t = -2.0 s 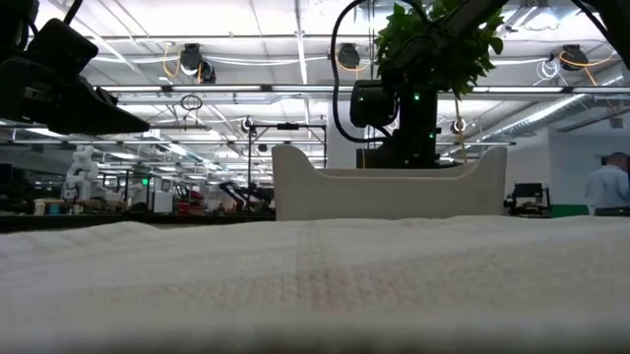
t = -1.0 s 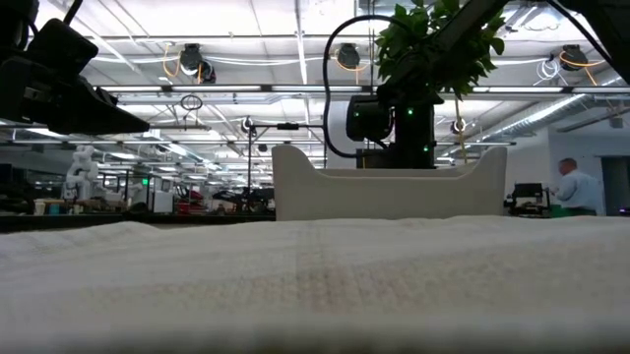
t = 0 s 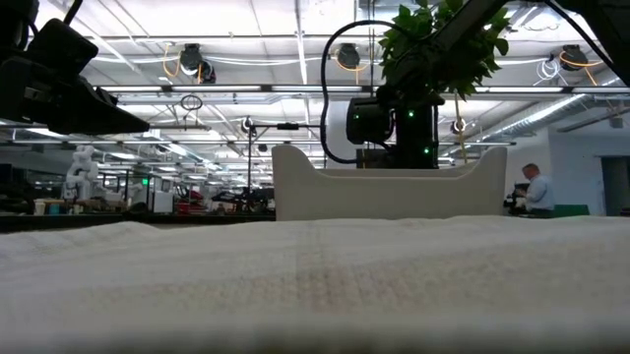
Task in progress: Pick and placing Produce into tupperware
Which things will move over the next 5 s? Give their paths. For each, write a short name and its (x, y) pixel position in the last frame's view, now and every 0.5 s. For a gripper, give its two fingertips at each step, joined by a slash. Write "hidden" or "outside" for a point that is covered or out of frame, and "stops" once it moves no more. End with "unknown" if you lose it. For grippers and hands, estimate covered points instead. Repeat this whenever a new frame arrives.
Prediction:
yellow lemon: hidden hidden hidden hidden (358, 168) (349, 88) (344, 58) (338, 29) (372, 31) (391, 57) (402, 87)
robot's right gripper: (433, 232)/(415, 224) (433, 231)/(415, 223) (422, 222)/(405, 214) (405, 209)/(389, 201) (373, 180)/(358, 170) (355, 100)/(345, 95) (338, 38)/(330, 43) (336, 29)/(329, 39) (371, 23)/(363, 35) (384, 49)/(374, 62) (405, 82)/(394, 94)

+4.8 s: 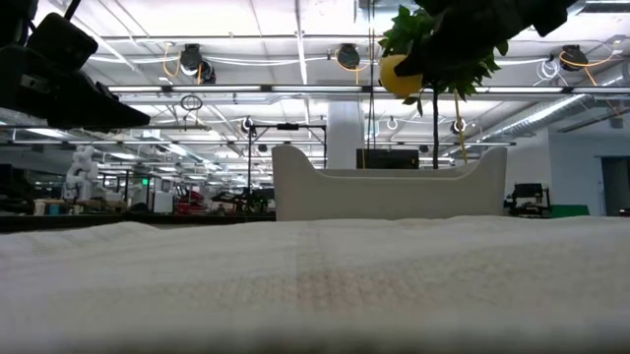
yellow lemon: (401, 76) (404, 105) (411, 124) (419, 138) (419, 135) (414, 134) (413, 141) (411, 162) (419, 183) (421, 186) hidden
robot's right gripper: (396, 72)/(385, 83) (411, 110)/(397, 116) (406, 129)/(389, 124) (435, 149)/(413, 143) (434, 147)/(412, 140) (431, 146)/(405, 137) (425, 142)/(392, 133) (440, 184)/(402, 175) (444, 194)/(406, 187) (447, 198)/(408, 193) (447, 206)/(408, 201)

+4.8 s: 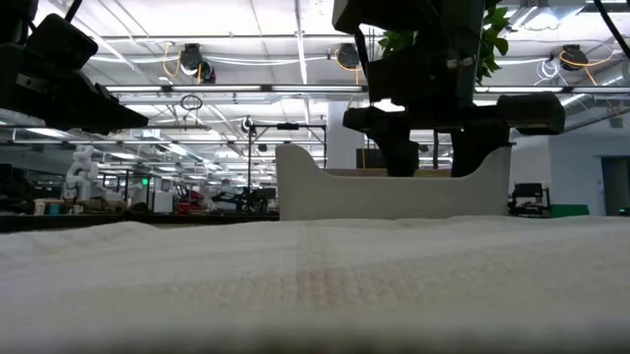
robot's right gripper: (449, 206)/(410, 201) (447, 206)/(408, 201) (440, 206)/(403, 202) (437, 205)/(399, 201) (436, 208)/(399, 205) (445, 229)/(406, 225) (448, 230)/(404, 225) (448, 230)/(405, 225) (437, 219)/(397, 214) (446, 219)/(396, 213) (448, 213)/(398, 206)

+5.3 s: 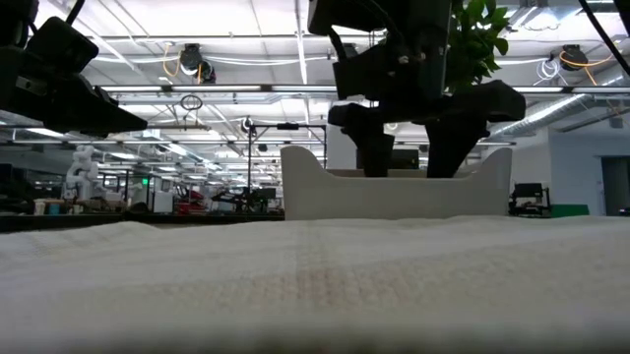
robot's left gripper: (145, 126)/(143, 125) (145, 126)/(143, 125) (145, 126)/(143, 125) (145, 126)/(143, 125) (145, 126)/(143, 125) (145, 126)/(143, 125) (145, 126)/(143, 125) (145, 126)/(143, 125) (141, 78)/(138, 78) (137, 28)/(134, 27) (157, 66)/(155, 65)
robot's right gripper: (434, 196)/(386, 190) (425, 191)/(398, 189) (413, 173)/(403, 173) (406, 166)/(406, 166) (359, 41)/(359, 41) outside outside (480, 23)/(480, 23) (502, 15)/(502, 15) (500, 30)/(500, 30) (507, 32)/(507, 32)

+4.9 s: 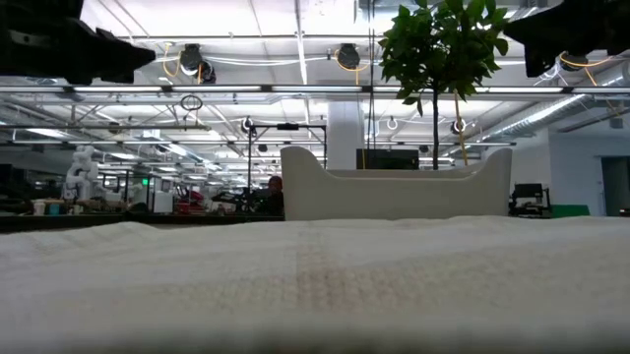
robot's left gripper: (154, 54)/(151, 53) (153, 77)/(151, 76) (146, 75)/(143, 75) (148, 84)/(145, 83) (149, 87)/(146, 86) stops
robot's right gripper: (501, 34)/(501, 34) (509, 39)/(509, 39) (496, 49)/(496, 49) (502, 71)/(502, 71) (494, 90)/(494, 90) (499, 94)/(499, 94) (499, 101)/(499, 101) stops

